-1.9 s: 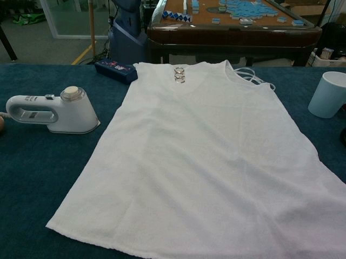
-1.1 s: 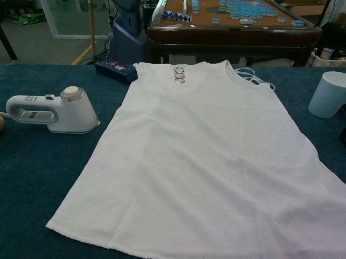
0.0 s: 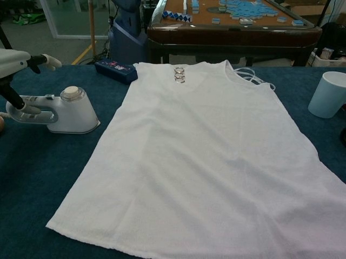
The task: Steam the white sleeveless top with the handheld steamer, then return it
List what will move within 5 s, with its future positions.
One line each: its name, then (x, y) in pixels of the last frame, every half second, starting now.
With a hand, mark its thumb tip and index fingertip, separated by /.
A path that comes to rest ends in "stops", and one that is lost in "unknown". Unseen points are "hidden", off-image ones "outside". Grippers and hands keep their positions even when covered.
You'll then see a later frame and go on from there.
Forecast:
white handheld steamer: (56, 111) (56, 111) (56, 110) (56, 110) (55, 111) (57, 110) (63, 99) (81, 91) (109, 94) (138, 115) (155, 133)
left robot hand: (40, 112)/(61, 65) (42, 115)/(57, 81) (45, 112)/(57, 89) (47, 113)/(48, 97) (47, 115)/(47, 101) (53, 111)/(50, 96) (58, 102)/(55, 89) (74, 96)/(71, 79) (103, 96)/(103, 77) (131, 113)/(132, 96) (149, 128)/(151, 110)
right robot hand: outside outside outside outside outside outside outside outside (337, 135)/(280, 122) (292, 159)/(244, 145) (278, 181)/(234, 167)

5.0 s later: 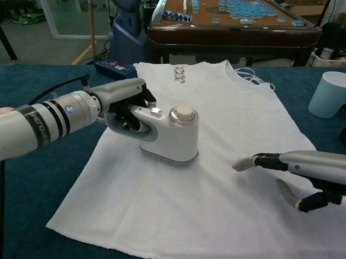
white handheld steamer: (155, 133) (153, 136) (148, 129) (132, 113) (120, 99) (142, 104) (154, 113) (147, 120) (142, 133) (135, 149) (126, 160)
brown egg: (5, 120) (7, 119) (6, 119) (6, 120) (8, 120) (14, 115) (22, 104) (25, 99) stops
left robot hand: (149, 128)/(151, 110) (147, 132)/(149, 114) (144, 126)/(144, 109) (127, 111)/(126, 95) (115, 99)/(112, 83) (137, 104)/(134, 88) (149, 112)/(147, 96) (142, 118)/(141, 102) (135, 130)/(136, 113) (128, 146)/(130, 126) (117, 155)/(121, 135)
right robot hand: (278, 181)/(234, 167) (279, 189)/(234, 175) (278, 192)/(234, 177) (279, 191)/(234, 176) (279, 192)/(234, 177) (281, 193)/(236, 178) (283, 193)/(238, 178) (283, 195)/(238, 180) (288, 199)/(241, 183) (294, 202)/(246, 186) (296, 203)/(247, 187)

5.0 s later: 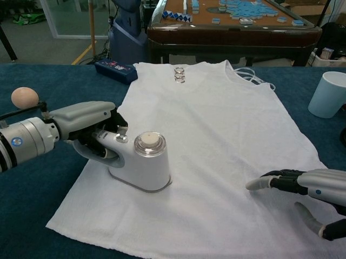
white handheld steamer: (126, 160) (125, 136) (121, 120) (127, 131) (138, 154) (131, 149) (110, 131) (86, 120) (56, 110) (44, 118) (47, 122)
left robot hand: (117, 155)/(121, 135) (118, 134)/(119, 115) (116, 120)/(115, 103) (121, 129)/(121, 111) (129, 151)/(132, 132) (123, 146)/(126, 127) (104, 129)/(105, 111) (79, 118)/(81, 100) (49, 109)/(50, 91) (37, 119)/(41, 95) (34, 125)/(50, 78)
right robot hand: (296, 203)/(247, 187) (297, 201)/(247, 184) (295, 201)/(246, 184) (294, 203)/(245, 186) (295, 205)/(245, 188) (296, 205)/(246, 187) (295, 205)/(245, 187) (295, 203)/(245, 185) (299, 191)/(246, 173) (306, 166)/(251, 146) (318, 147)/(264, 124)

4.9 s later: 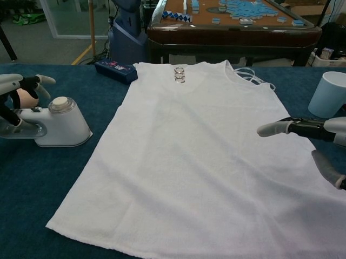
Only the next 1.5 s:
left robot hand: (38, 127)/(55, 81) (20, 116)/(33, 65) outside outside
right robot hand: (314, 152)/(258, 132) (337, 130)/(290, 96) outside outside

